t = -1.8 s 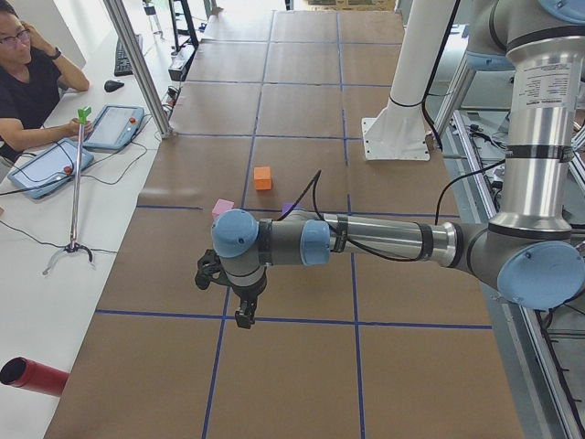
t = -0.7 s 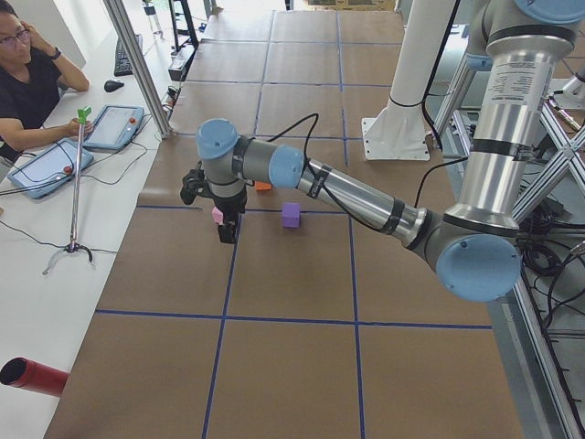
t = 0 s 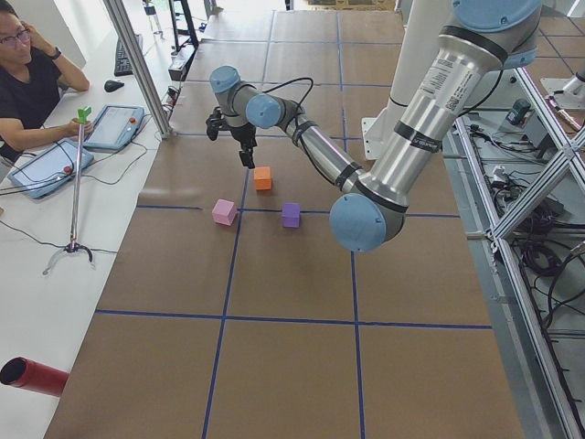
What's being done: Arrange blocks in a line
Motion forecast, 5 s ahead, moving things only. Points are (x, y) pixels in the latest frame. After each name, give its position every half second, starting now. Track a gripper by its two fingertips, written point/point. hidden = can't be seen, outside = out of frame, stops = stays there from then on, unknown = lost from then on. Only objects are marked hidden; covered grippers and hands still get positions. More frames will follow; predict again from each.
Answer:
orange block: (262, 178) (262, 178) (262, 178) (262, 178) (262, 178) (262, 178) (262, 178) (263, 164) (262, 151) (254, 171) (246, 197)
black robot gripper: (249, 168)/(250, 164) (261, 169)/(263, 164) (264, 172)/(266, 166) (262, 177)/(264, 170) (260, 182)/(262, 174) (260, 183)/(262, 175) (261, 183)/(262, 175) (261, 170)/(262, 162) (258, 155)/(260, 147) (250, 177)/(252, 168) (241, 203)/(244, 194)

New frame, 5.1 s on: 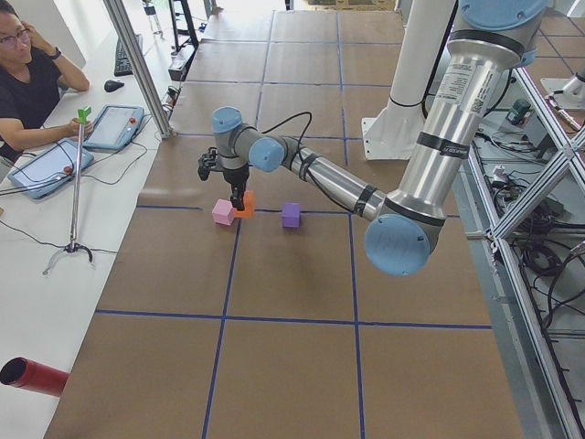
orange block: (244, 204) (249, 207) (254, 211) (258, 213) stops
black robot gripper: (239, 210)/(241, 201) (243, 214)/(246, 205) (248, 217)/(251, 208) (252, 219)/(255, 210) (254, 219)/(257, 210) (245, 216)/(248, 207) (231, 210)/(234, 203) (216, 204)/(220, 199) (225, 253)/(229, 248) (236, 305)/(240, 299) (246, 356)/(250, 351)

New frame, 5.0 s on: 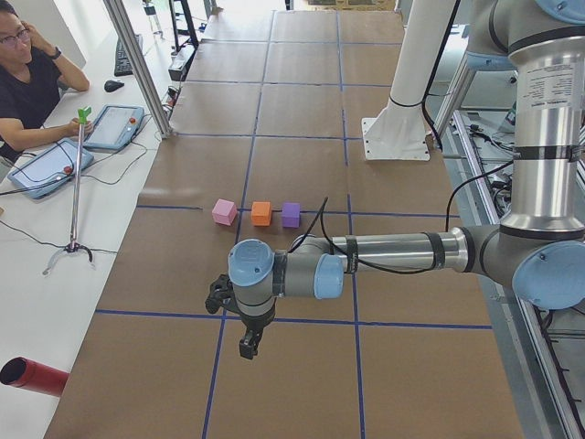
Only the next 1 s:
black robot gripper: (246, 358)/(250, 352) (247, 347)/(252, 342) (248, 337)/(253, 331)

